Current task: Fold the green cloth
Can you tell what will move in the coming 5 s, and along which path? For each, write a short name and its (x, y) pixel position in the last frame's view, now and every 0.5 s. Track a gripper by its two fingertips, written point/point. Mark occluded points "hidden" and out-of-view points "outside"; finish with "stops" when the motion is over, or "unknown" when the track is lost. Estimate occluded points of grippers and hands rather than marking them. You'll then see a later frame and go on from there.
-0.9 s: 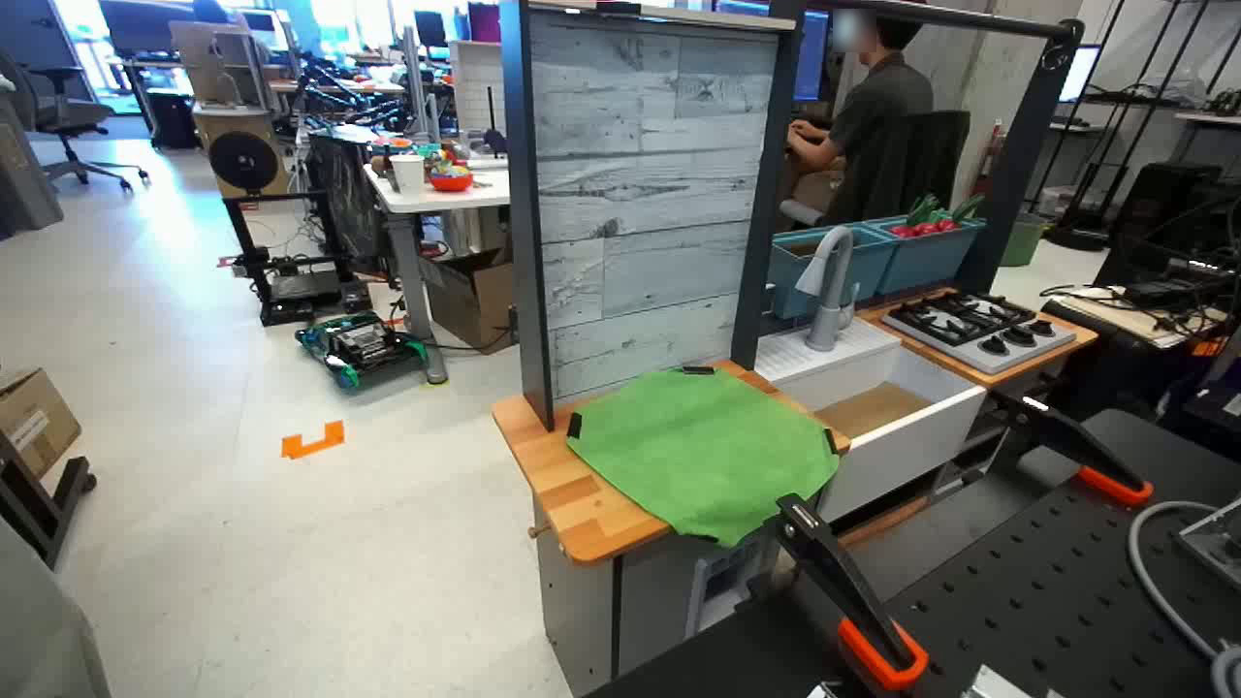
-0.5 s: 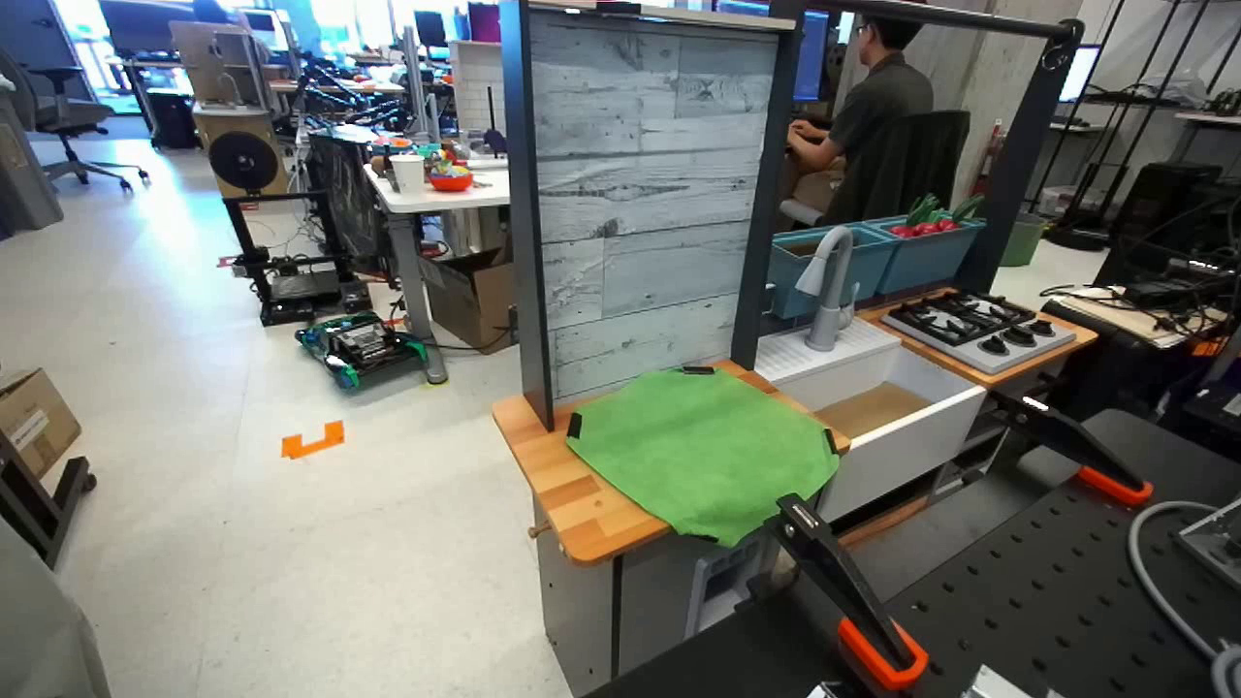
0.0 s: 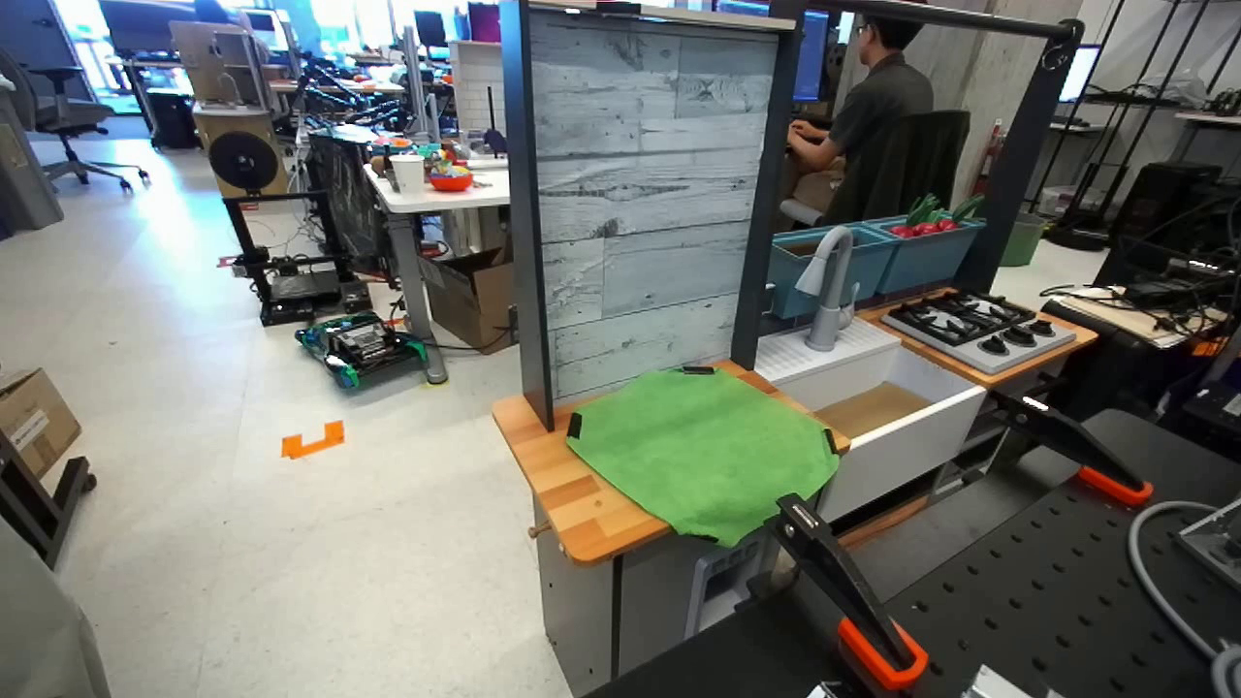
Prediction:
gripper: outside outside (957, 104)/(861, 86) (928, 255)/(845, 251) (912, 333)/(835, 332) (903, 380)/(831, 376) (904, 410)/(834, 405) (889, 430)/(821, 426) (866, 444)/(809, 443) (841, 442)/(822, 442) (836, 440)/(830, 440)

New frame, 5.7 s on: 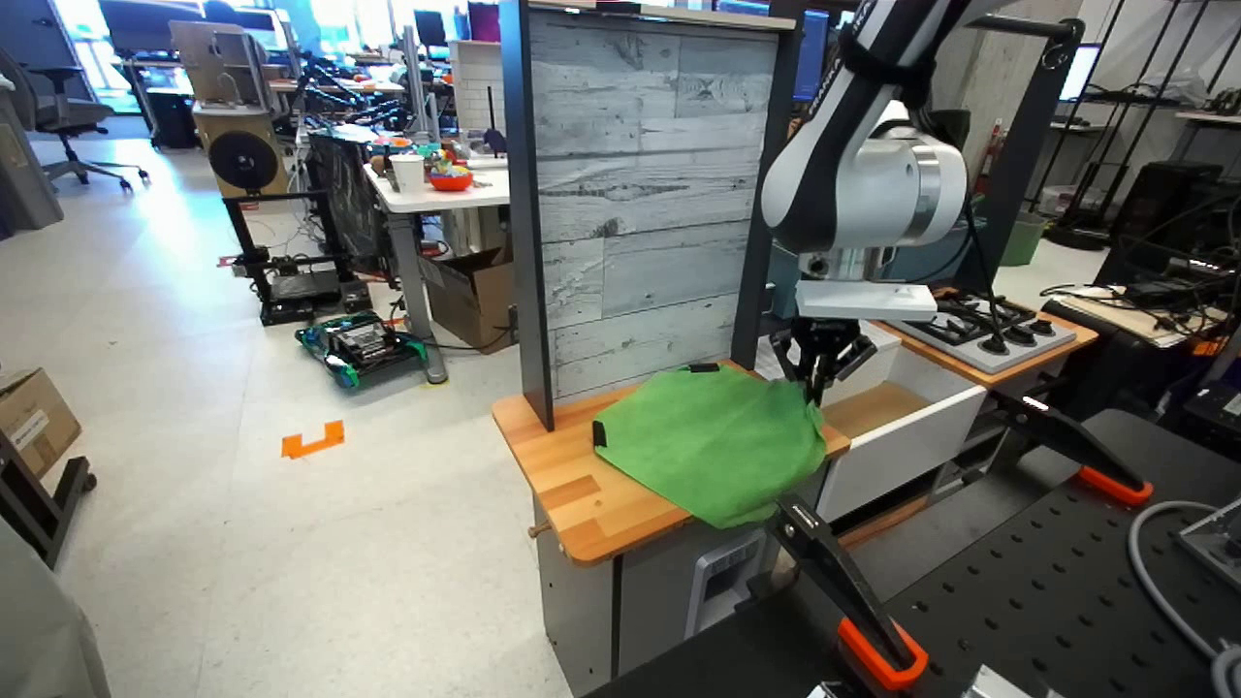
green cloth: (716, 440) (705, 436) (690, 438) stops
gripper: (814, 403)/(808, 403) (768, 362)/(763, 362) (715, 356)/(709, 356) (686, 378)/(681, 378) (674, 408)/(669, 408) (664, 427)/(659, 427) (665, 422)/(642, 423) (681, 416)/(625, 420) (683, 411)/(622, 415) (692, 394)/(631, 398) (703, 368)/(639, 373)

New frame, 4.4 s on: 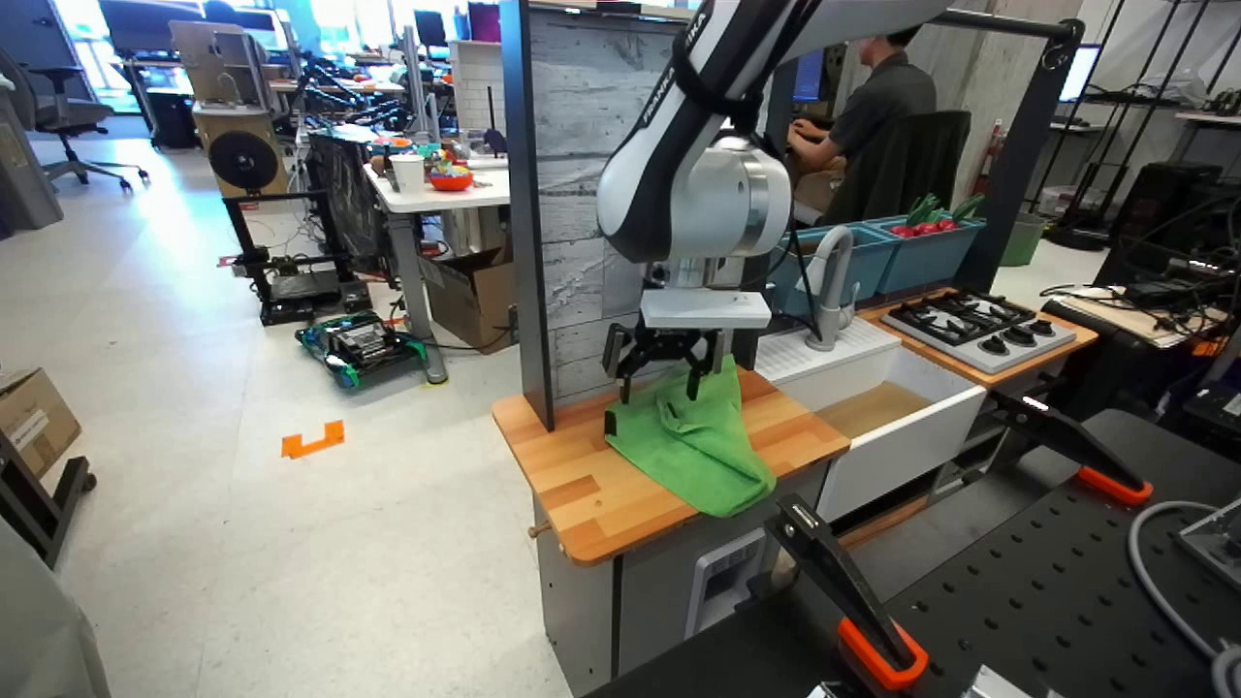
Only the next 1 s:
gripper: (689, 397)/(628, 401) (700, 374)/(637, 379) (705, 370)/(641, 375)

